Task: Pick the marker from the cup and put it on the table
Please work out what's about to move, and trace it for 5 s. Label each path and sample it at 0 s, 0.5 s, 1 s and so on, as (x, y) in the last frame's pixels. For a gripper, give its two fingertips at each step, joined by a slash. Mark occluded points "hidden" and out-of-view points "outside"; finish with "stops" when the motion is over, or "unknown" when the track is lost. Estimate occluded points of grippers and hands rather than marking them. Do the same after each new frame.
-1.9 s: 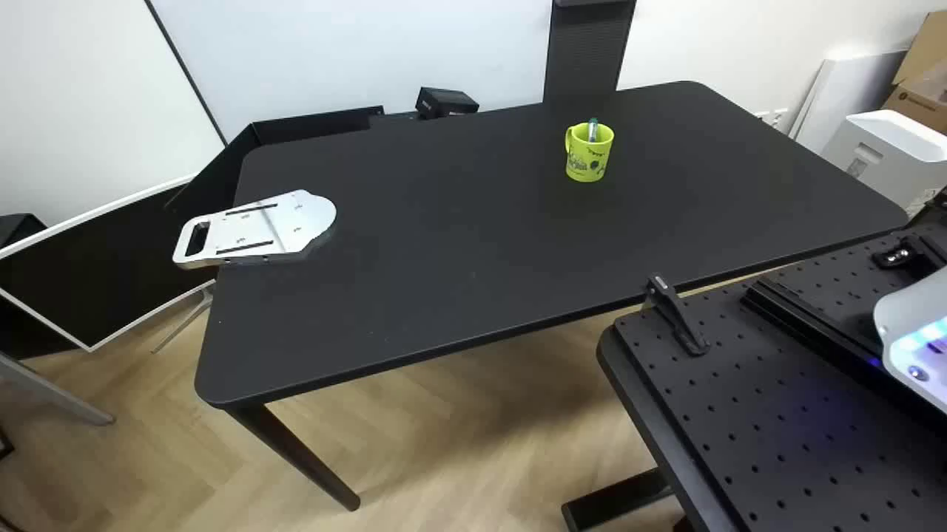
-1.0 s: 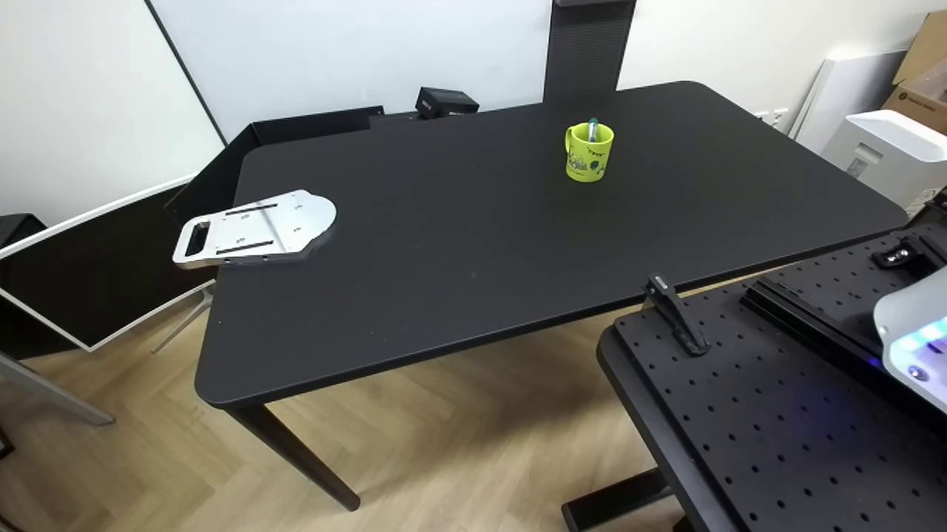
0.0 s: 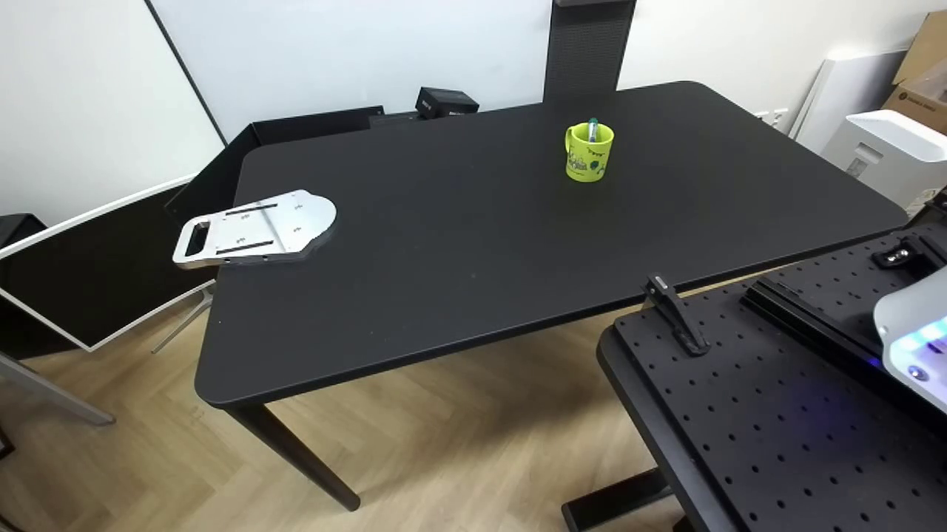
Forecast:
gripper: outside outside outside outside outside outside (671, 11)/(625, 3) (650, 34)/(606, 26) (632, 53)/(590, 46) stops

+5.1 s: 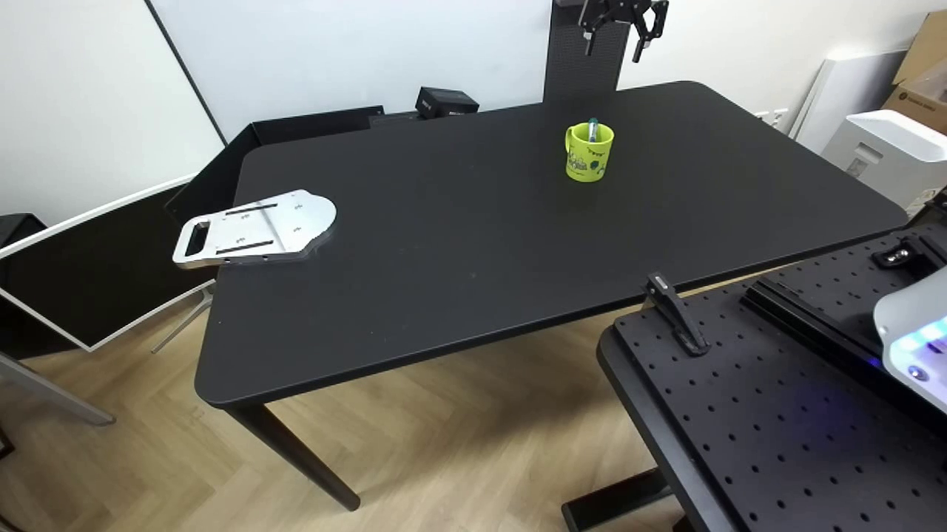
white marker with green cap: (590, 146) (590, 146) (590, 146) (590, 146) (590, 146) (590, 146) (588, 142) (585, 138) (581, 127) (576, 100) (578, 77)
gripper: (633, 62)/(590, 56) (634, 78)/(592, 72) (626, 90)/(585, 84) (621, 97)/(580, 92) (618, 106)/(578, 102) (611, 114)/(575, 110) (597, 120)/(582, 119) (592, 119)/(586, 118) (588, 103)/(581, 102) (583, 72)/(576, 71) (584, 46)/(577, 45)

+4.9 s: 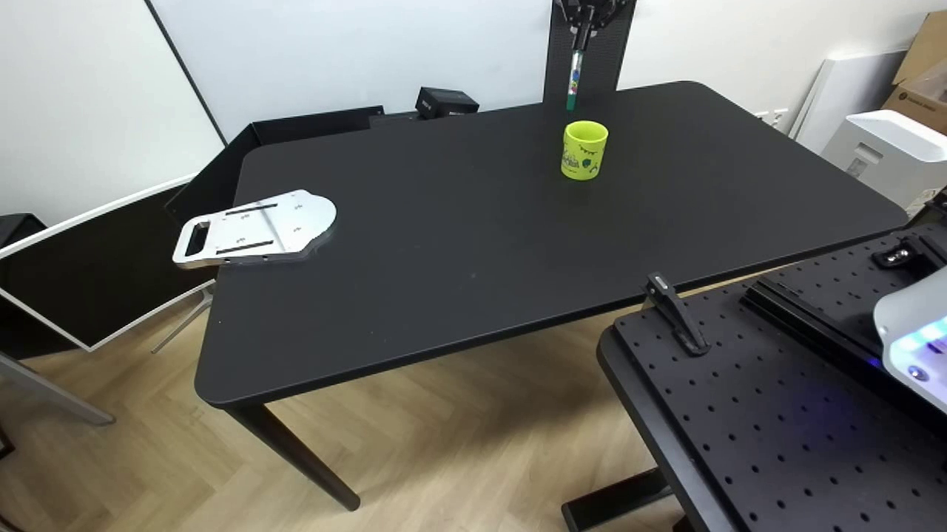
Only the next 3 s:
white marker with green cap: (574, 80) (594, 74) (631, 84) (661, 114) (669, 140) (664, 156) (658, 167)
gripper: (583, 51)/(576, 49) (601, 43)/(594, 42) (636, 54)/(629, 54) (662, 88)/(655, 89) (671, 116)/(664, 117) (669, 132)/(662, 133) (660, 121)/(639, 122)

